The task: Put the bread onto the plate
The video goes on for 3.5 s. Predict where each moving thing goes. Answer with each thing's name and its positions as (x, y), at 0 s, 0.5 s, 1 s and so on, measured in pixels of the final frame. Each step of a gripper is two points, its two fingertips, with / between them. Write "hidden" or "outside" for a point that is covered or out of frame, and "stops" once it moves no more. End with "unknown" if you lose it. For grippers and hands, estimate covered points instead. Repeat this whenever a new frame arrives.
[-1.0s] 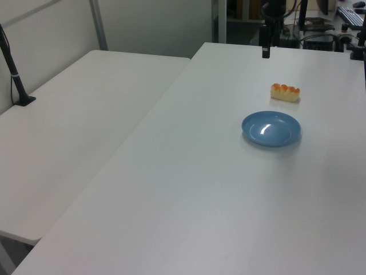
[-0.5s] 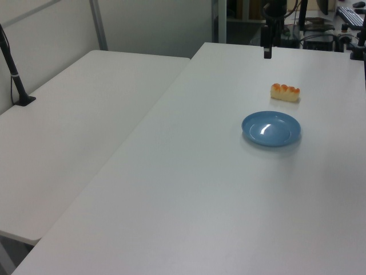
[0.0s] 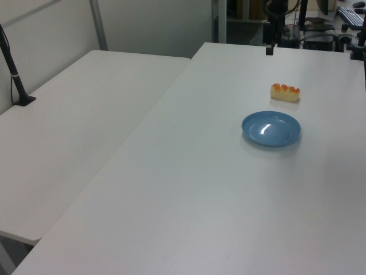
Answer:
toy bread loaf: (285, 93) (285, 93) (285, 93) (284, 92) (274, 96) (263, 107) (267, 119) (271, 124)
gripper: (278, 44)/(270, 55) (285, 47)/(279, 57) (286, 79)/(279, 90) (287, 89)/(283, 96) (276, 87)/(273, 93) (262, 104)/(259, 111) (269, 113)/(266, 124) (266, 90)/(261, 103)

